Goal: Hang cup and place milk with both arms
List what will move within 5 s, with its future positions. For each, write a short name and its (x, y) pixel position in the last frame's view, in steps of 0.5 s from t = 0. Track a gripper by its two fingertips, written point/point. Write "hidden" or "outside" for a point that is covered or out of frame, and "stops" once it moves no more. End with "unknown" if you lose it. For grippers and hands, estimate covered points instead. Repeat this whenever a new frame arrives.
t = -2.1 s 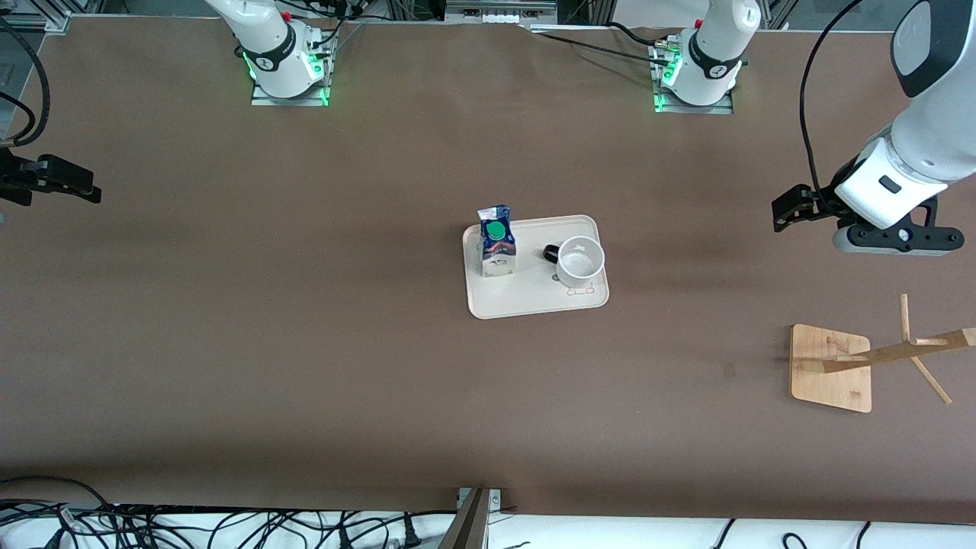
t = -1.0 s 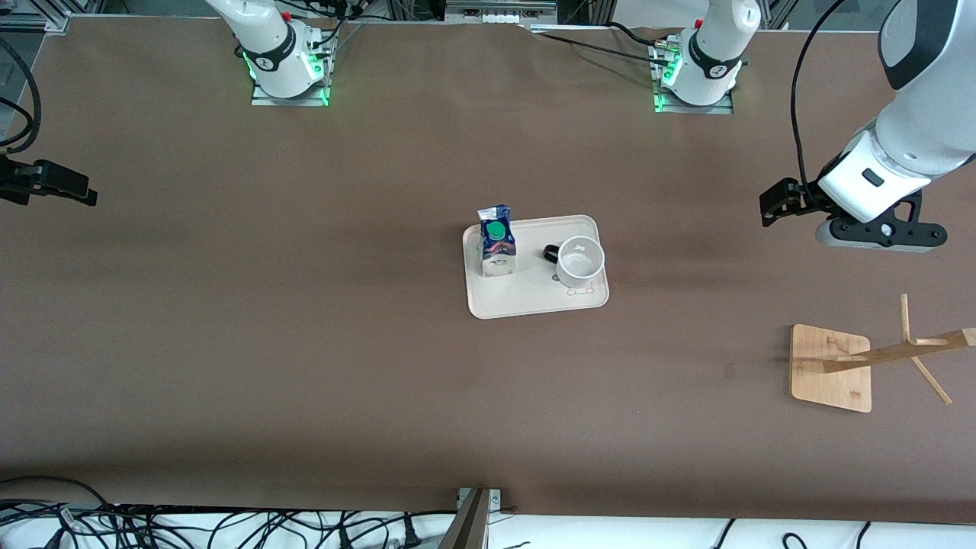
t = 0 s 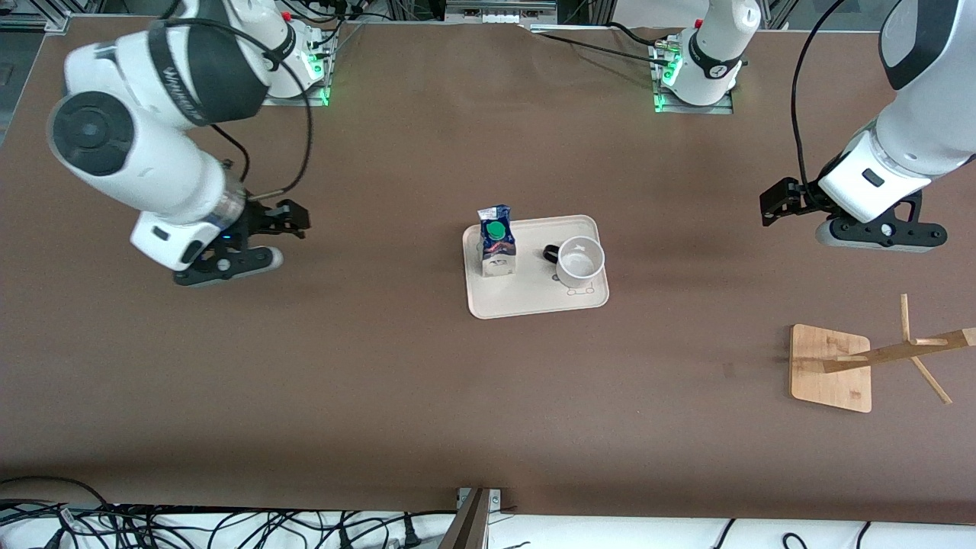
blue and white milk carton: (497, 241) (497, 241) (497, 241) (497, 241) (497, 241) (497, 241) (497, 241) (496, 241) (491, 242) (474, 243) (396, 247)
robot's left gripper: (766, 222)/(826, 226) (766, 222)/(826, 226) (766, 222)/(826, 226) (766, 222)/(826, 226) (768, 222)/(828, 226) (768, 222)/(827, 226) (768, 222)/(828, 226) (767, 216)/(826, 220) (765, 210)/(824, 214) (757, 204)/(817, 210) (721, 196)/(777, 218)
robot's right gripper: (247, 247)/(301, 235) (342, 241)/(394, 234) (415, 243)/(465, 244) (453, 237)/(501, 240) (462, 235)/(508, 237) (466, 233)/(512, 235) (471, 231)/(517, 229) (472, 230)/(516, 228) (481, 234)/(502, 233) (470, 230)/(491, 229) (391, 221)/(416, 223)

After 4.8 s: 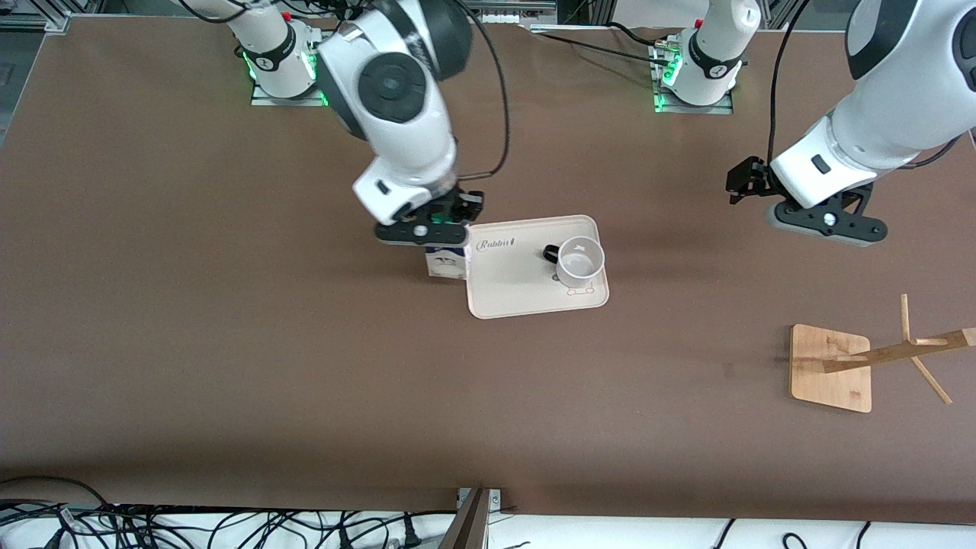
blue and white milk carton: (447, 246) (290, 248) (223, 226) (193, 206) (220, 227) (241, 242) (244, 242) stops
white smiley mug with black handle: (578, 261) (578, 261) (578, 261) (578, 261) (578, 261) (578, 261) (589, 247) (601, 234) (620, 228) (691, 259) (747, 267)
robot's left gripper: (733, 200)/(792, 213) (668, 185)/(708, 223) (573, 192)/(585, 236) (572, 214)/(578, 254) (572, 217)/(576, 256) (578, 237)/(579, 254) (571, 246)/(571, 248) (577, 224)/(578, 227) (594, 204)/(597, 207) (673, 246)/(677, 248) (738, 250)/(742, 251)
robot's right gripper: (431, 223)/(455, 224) (261, 227)/(286, 231) (150, 209)/(177, 206) (154, 198)/(177, 192) (185, 223)/(206, 218) (210, 234)/(231, 232) (214, 232)/(235, 230) (204, 231)/(235, 230) (192, 232)/(235, 230) (182, 235)/(227, 232) (124, 216)/(177, 213)

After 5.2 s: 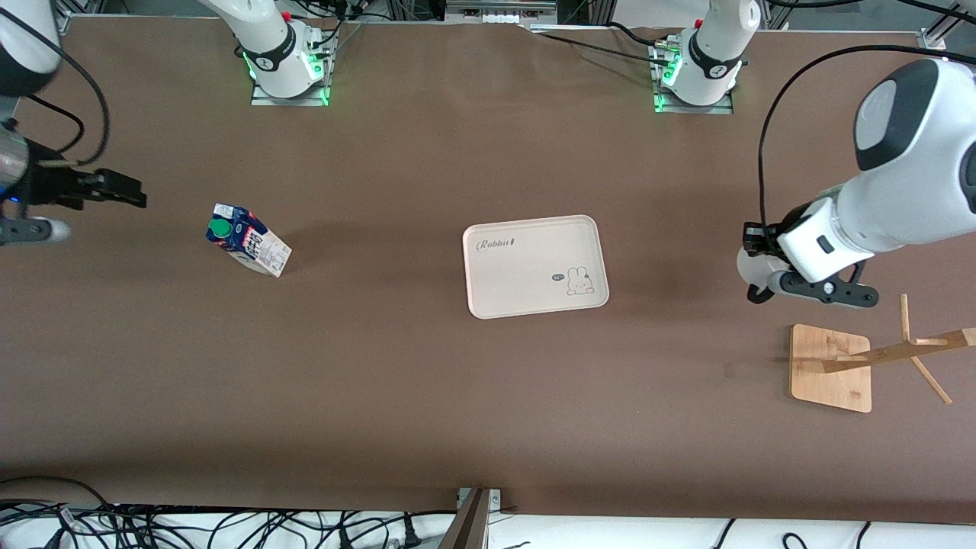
white smiley mug with black handle: (766, 267) (826, 277) (856, 296) (883, 300) (891, 300) (896, 302) (906, 324) (915, 370) (895, 347) stops
robot's left gripper: (751, 252)/(755, 253) (813, 265)/(817, 265) (839, 293)/(842, 293) (865, 298)/(868, 298) (875, 301)/(878, 301) (880, 303)/(883, 303) (885, 309)/(888, 308) (888, 311)/(905, 307) (838, 281)/(892, 284) (779, 268)/(840, 279) (817, 252)/(880, 264)
robot's right gripper: (82, 203)/(140, 202) (38, 165)/(101, 165) (27, 174)/(90, 176) (44, 193)/(108, 193) (72, 196)/(134, 198) (71, 196)/(134, 198) (66, 196)/(128, 198) (64, 196)/(127, 198) (56, 197)/(117, 198) stops

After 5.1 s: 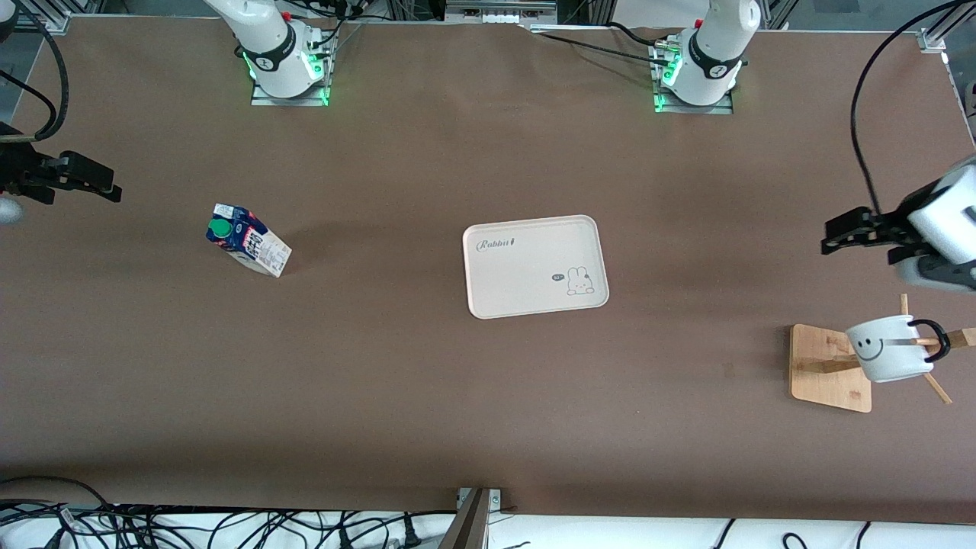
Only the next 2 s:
robot's left gripper: (826, 250)/(888, 260) (841, 232)/(903, 236) stops

